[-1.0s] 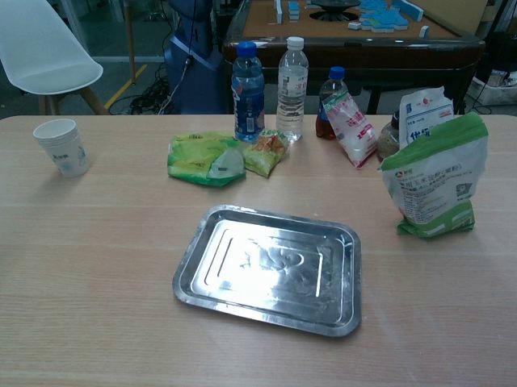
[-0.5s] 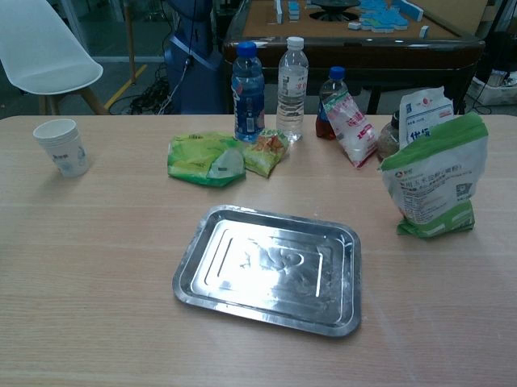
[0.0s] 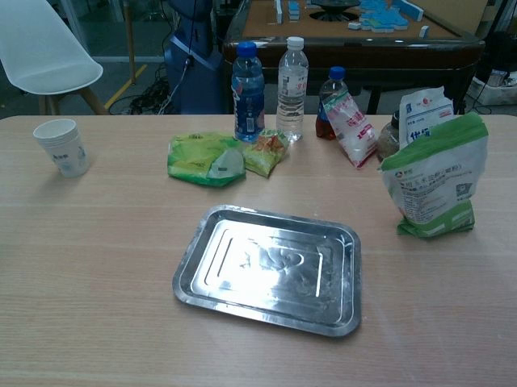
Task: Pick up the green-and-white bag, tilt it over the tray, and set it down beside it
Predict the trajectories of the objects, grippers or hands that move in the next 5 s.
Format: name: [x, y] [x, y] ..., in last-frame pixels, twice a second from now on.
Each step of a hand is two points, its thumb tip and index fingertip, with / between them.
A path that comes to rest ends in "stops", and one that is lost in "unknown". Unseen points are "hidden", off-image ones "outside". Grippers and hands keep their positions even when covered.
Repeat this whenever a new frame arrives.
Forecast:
green-and-white bag: [435, 176] [435, 176] [435, 177] [438, 179] [439, 180] [431, 179] [437, 183] [427, 175] [376, 173] [331, 180] [327, 191]
five-fingered robot hand: outside outside [473, 216]/[460, 167] [488, 226]/[474, 184] [483, 232]/[475, 194] [440, 234]/[443, 193] [435, 215]/[443, 197] [450, 189]/[451, 178] [403, 180]/[408, 168] [356, 169]/[355, 161] [352, 169]/[343, 166]

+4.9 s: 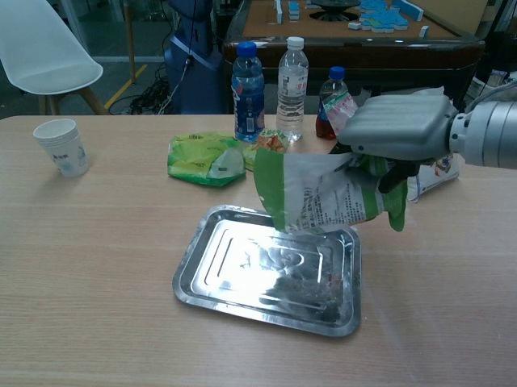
green-and-white bag: [327, 190] [326, 193] [360, 177] [391, 181] [389, 198] [387, 213] [390, 215] [416, 218] [430, 219] stops
five-fingered robot hand: [352, 167]/[343, 165] [349, 175]/[341, 168] [385, 173]/[383, 162] [418, 184]/[417, 173] [413, 201]/[414, 189] [401, 238]/[404, 198] [426, 244]/[418, 193] [419, 233]/[411, 180] [446, 231]/[439, 169] [504, 225]/[487, 159] outside

